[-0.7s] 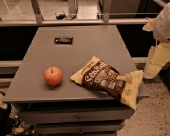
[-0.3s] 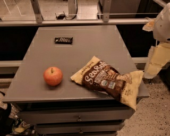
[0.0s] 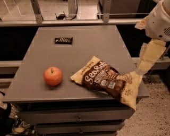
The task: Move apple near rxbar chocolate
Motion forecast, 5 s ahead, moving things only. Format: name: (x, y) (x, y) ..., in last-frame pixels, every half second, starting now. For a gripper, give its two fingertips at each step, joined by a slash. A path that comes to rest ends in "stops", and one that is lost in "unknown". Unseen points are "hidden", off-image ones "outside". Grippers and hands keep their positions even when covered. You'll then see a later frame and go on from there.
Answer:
robot gripper: (139, 73)/(136, 27) (115, 77)/(116, 32) (98, 81)/(102, 38) (85, 86)/(90, 45) (71, 91)/(79, 51) (64, 90)/(75, 53) (57, 92)/(69, 56) (50, 94)/(63, 59) (44, 96)/(56, 61) (41, 91)/(50, 66) (41, 89)/(48, 67)

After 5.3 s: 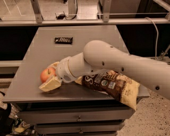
red apple: (50, 77) (53, 69) (56, 61) (64, 48) (73, 39) (76, 38) (80, 37) (80, 38) (79, 39) stops
robot gripper: (40, 88)/(47, 68) (44, 80)/(51, 60) (48, 71)/(55, 52) (56, 57)/(63, 40) (65, 45)/(72, 31) (68, 43)/(75, 32) (72, 41)/(78, 32) (72, 42)/(78, 33) (72, 43)/(78, 34) stops

